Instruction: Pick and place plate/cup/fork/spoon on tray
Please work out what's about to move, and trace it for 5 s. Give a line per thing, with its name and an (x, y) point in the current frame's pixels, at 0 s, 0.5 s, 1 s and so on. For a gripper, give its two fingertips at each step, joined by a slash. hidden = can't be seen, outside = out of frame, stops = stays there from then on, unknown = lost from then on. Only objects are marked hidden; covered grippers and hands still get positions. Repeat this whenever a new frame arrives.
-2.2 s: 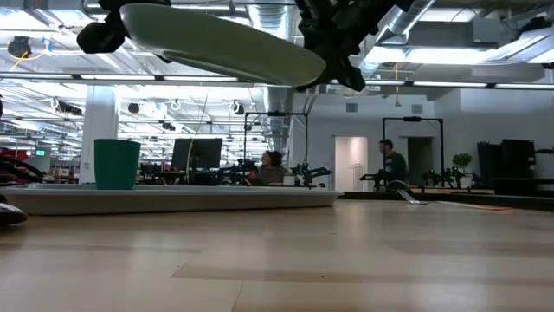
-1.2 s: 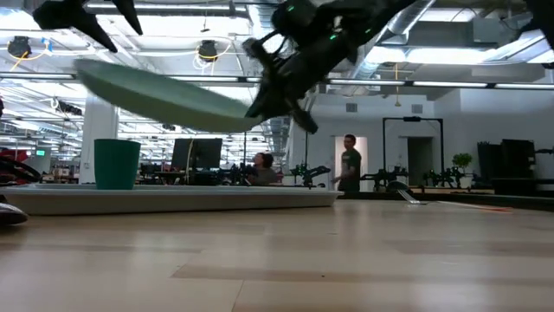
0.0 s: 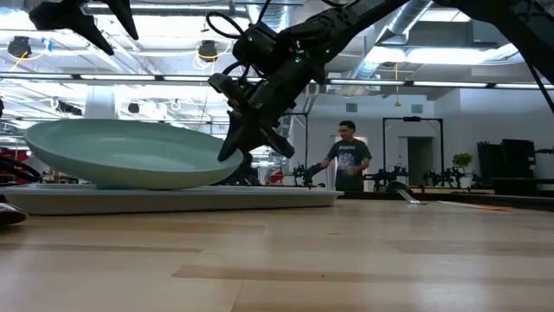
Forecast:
pale green plate: (133, 154) (133, 164) (126, 173) (125, 181) stops
fork with orange handle: (454, 203) (454, 203) (454, 203) (454, 203) (454, 203) (454, 203) (454, 203) (454, 203) (454, 203) (454, 203) (435, 167)
robot's left gripper: (114, 55)/(136, 42) (114, 55)/(136, 42) (115, 55)/(136, 42) (114, 55)/(136, 42) (115, 56)/(137, 43) (125, 62)/(146, 49) (137, 53)/(158, 36) stops
robot's right gripper: (220, 159)/(222, 160) (214, 154)/(220, 159) (207, 145)/(221, 158) (210, 137)/(226, 153) (298, 156)/(310, 163) (399, 95)/(408, 100) (440, 157)/(455, 156) (432, 181)/(444, 179) (441, 205)/(451, 203) (446, 202)/(447, 202) (416, 164)/(416, 164)

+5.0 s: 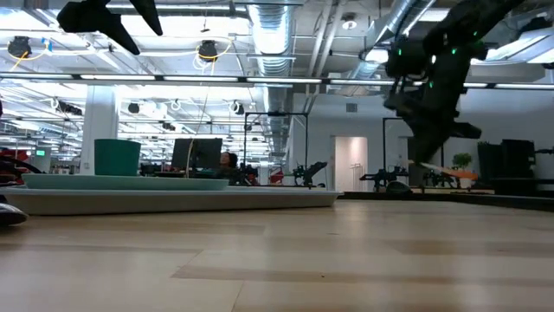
fork with orange handle: (435, 167) (370, 133) (279, 127) (253, 170) (255, 182) (256, 183) (255, 183) (253, 185) (250, 190) stops
robot's right gripper: (416, 164)/(416, 164) (354, 131)/(354, 131) (268, 120)/(268, 120) (246, 166)/(246, 166) (252, 183)/(253, 183) (253, 183)/(254, 183) (250, 183)/(254, 183) (252, 190)/(257, 191) (249, 201)/(254, 202) (245, 200)/(254, 201) (241, 175)/(258, 177)

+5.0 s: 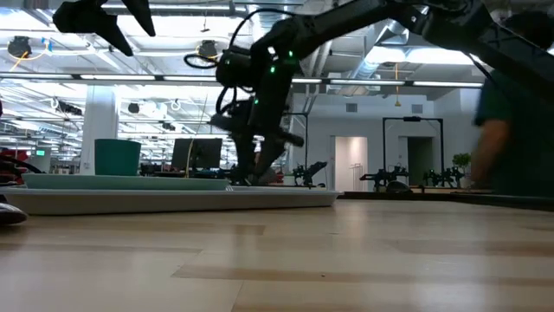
spoon with orange handle: (7, 215) (7, 215) (7, 215) (17, 218) (29, 220) (41, 194) (93, 128) (158, 41) hidden hidden hidden
robot's left gripper: (132, 54)/(151, 37) (31, 15)/outside outside outside/(64, 205) outside/(56, 231) (3, 241)/(6, 241) (105, 76)/(106, 76) (200, 27)/(200, 27) outside outside outside
robot's right gripper: (241, 175)/(258, 177) (318, 70)/(323, 74) (352, 2)/(358, 9) outside/(360, 5) outside outside outside outside outside outside outside

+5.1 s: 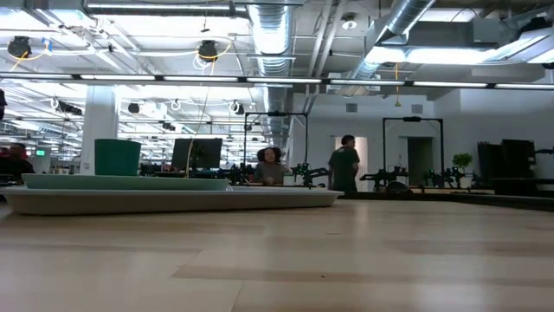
spoon with orange handle: hidden hidden hidden hidden hidden hidden hidden (308, 142) (295, 159) (289, 158) (278, 161)
robot's right gripper: outside outside outside outside outside outside (331, 23)/(331, 23) (317, 122)/(317, 122) (303, 129)/(303, 129) (297, 142)/(296, 142) (279, 146)/(277, 145)

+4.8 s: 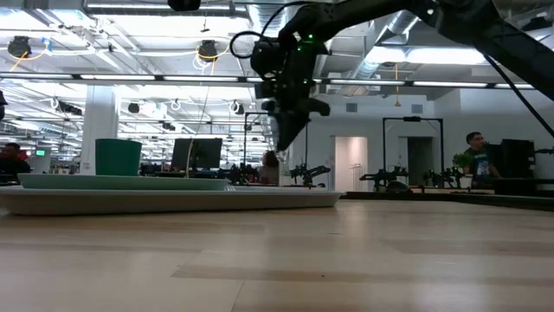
spoon with orange handle: (280, 158) (274, 166) (279, 191) stops
robot's left gripper: outside outside outside outside outside outside (191, 3)/outside (240, 96)/(254, 79) (263, 175)/(279, 163) (267, 181)/(282, 173) (291, 169)/(305, 163)
robot's right gripper: (286, 149)/(284, 149) (278, 146)/(274, 144) (275, 118)/(280, 125) (280, 155)/(293, 160) (277, 189)/(292, 190) (277, 189)/(289, 190) (288, 121)/(296, 124) (341, 37)/(349, 41) (353, 12)/(360, 18) stops

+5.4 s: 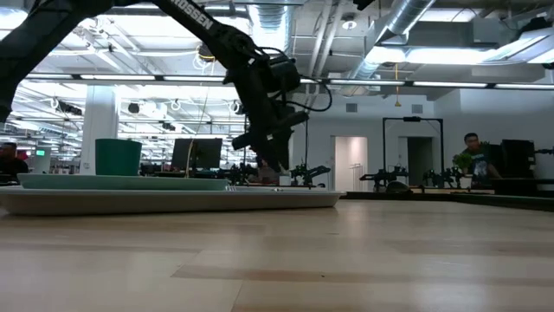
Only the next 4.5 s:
spoon with orange handle: (279, 191) (279, 191) (279, 191) (279, 191) (279, 191) (277, 190) (270, 189) (262, 189) stops
robot's left gripper: (280, 170)/(287, 169) (265, 184)/(282, 179) (270, 191)/(292, 187) (272, 194)/(284, 191) (276, 192)/(280, 192) (277, 192)/(277, 192) (268, 182)/(268, 182) (256, 189)/(256, 189) (254, 181)/(254, 181) (258, 180)/(258, 180)

